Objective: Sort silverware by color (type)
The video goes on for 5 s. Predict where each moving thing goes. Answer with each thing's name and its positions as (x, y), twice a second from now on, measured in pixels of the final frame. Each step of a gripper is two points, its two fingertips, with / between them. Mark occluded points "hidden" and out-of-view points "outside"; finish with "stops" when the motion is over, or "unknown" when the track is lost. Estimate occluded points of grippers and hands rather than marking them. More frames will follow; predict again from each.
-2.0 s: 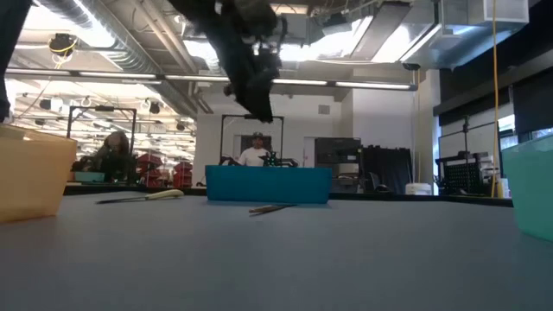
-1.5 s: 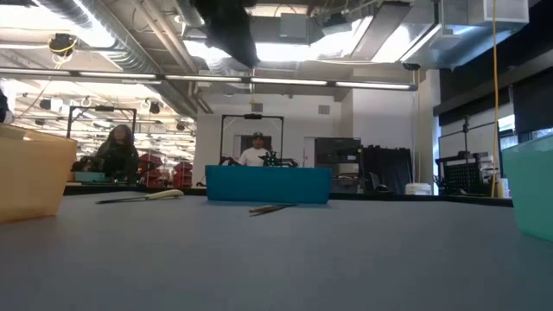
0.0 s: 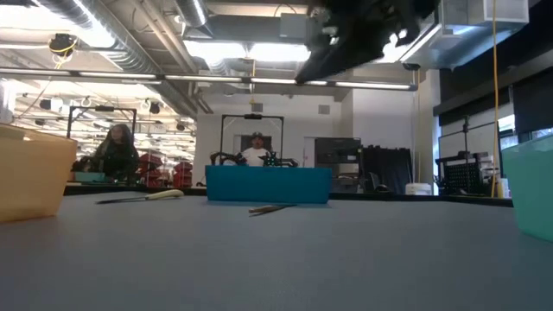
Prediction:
wooden chopstick: (271, 208) (271, 208) (271, 208) (270, 208) (274, 208) (283, 207) (276, 207) (276, 207) (276, 207) (273, 200) (255, 176)
robot's right gripper: (316, 73)/(299, 80) (281, 115)/(267, 121) (286, 184)/(270, 182) (291, 212)/(275, 207) (290, 212)/(279, 209) (287, 212)/(282, 210) (284, 211)/(283, 210) (283, 211)/(283, 210) (283, 211)/(283, 211) (284, 209)/(284, 209) (259, 176)/(259, 176)

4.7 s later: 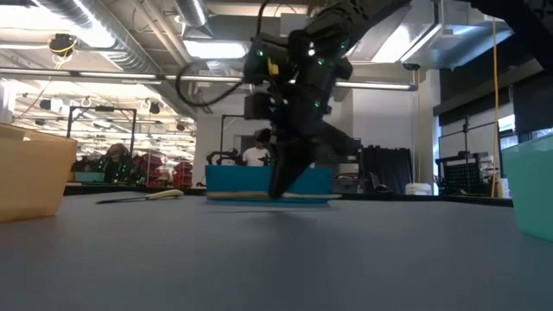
wooden chopstick: (270, 195) (245, 163) (235, 138) (245, 134) (251, 140) (253, 147) (258, 159) (262, 168) hidden hidden hidden
robot's right gripper: (276, 198)/(276, 198) (249, 163)/(249, 163) (238, 136)/(238, 136) (246, 134)/(246, 134) (253, 136)/(253, 136) (252, 155)/(252, 155) (258, 165)/(258, 165) (261, 171)/(261, 171) (262, 174)/(262, 174) stops

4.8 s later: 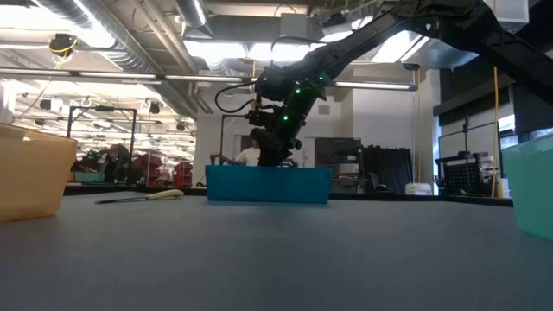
robot's left gripper: outside outside outside outside outside (211, 20)/(215, 8) (221, 49)/(228, 42) (210, 76)/(218, 74) (177, 131)/(186, 134) (167, 168)/(177, 170) (167, 180)/(177, 182)
robot's right gripper: (260, 175)/(264, 174) (259, 175)/(265, 174) (259, 174)/(265, 173) (265, 133)/(272, 134) (286, 95)/(290, 98) (312, 41)/(311, 48) (362, 1)/(358, 8) (416, 27)/(408, 34) (411, 19)/(398, 35) (401, 27)/(389, 42) (406, 30)/(392, 45)

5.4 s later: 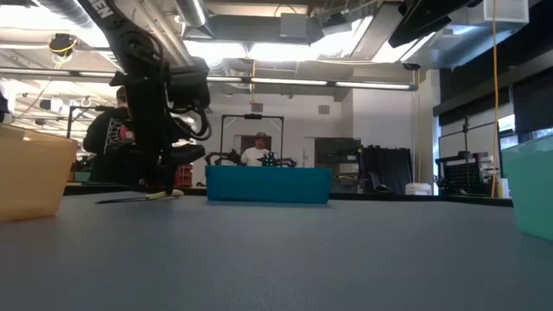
knife with cream handle: (145, 197) (145, 197) (145, 197) (147, 195) (153, 191) (158, 187) (183, 162) (220, 125) (257, 87) (269, 58) (270, 38)
robot's left gripper: (160, 191)/(170, 193) (158, 198)/(169, 199) (158, 198)/(169, 199) (162, 198)/(166, 199) (161, 198)/(166, 198) (168, 193)/(173, 193) (187, 172)/(191, 172) (199, 141)/(203, 142) (283, 89)/(287, 85) (291, 48)/(296, 44) (289, 20)/(293, 16)
robot's right gripper: (406, 30)/(392, 45) (406, 30)/(392, 45) (406, 30)/(392, 45) (406, 30)/(392, 45) (406, 31)/(393, 46) (415, 40)/(400, 53) (416, 41)/(401, 54) (416, 41)/(401, 54) (428, 56)/(412, 66) (349, 7)/(357, 18) outside/(317, 2)

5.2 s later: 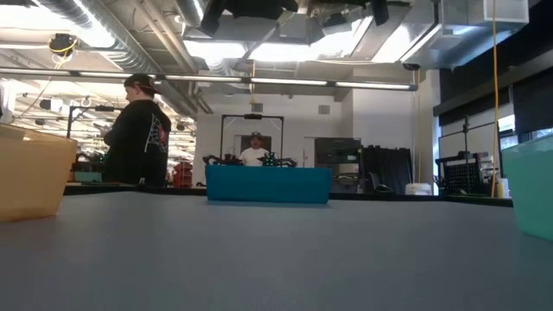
knife with cream handle: (272, 31) (274, 28) (274, 28) (274, 28) (290, 39) (305, 40) (327, 35) (347, 29) hidden hidden hidden
robot's left gripper: (290, 15)/(295, 9) (294, 6)/(299, 0) (293, 5)/outside (294, 6)/(298, 0) (297, 4)/outside (297, 5)/outside (301, 5)/outside (301, 14)/outside (296, 25)/(307, 10) stops
robot's right gripper: outside/(312, 1) outside/(312, 0) outside/(297, 6) outside/(297, 5) outside outside outside outside outside outside outside

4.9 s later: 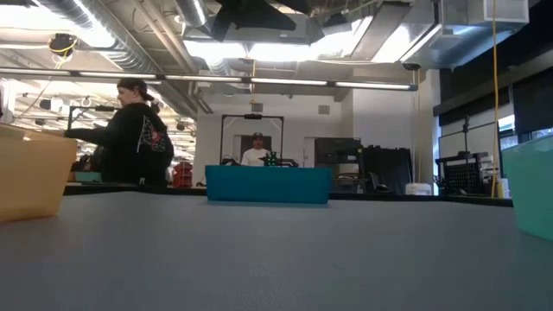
robot's left gripper: (296, 24)/(307, 9) (296, 24)/(307, 9) (296, 24)/(307, 9) (296, 24)/(307, 9) (296, 24)/(307, 9) (299, 18)/(309, 4) outside outside outside outside outside
robot's right gripper: outside outside outside outside outside outside (538, 22)/(538, 22) (456, 8)/(456, 8) outside outside outside

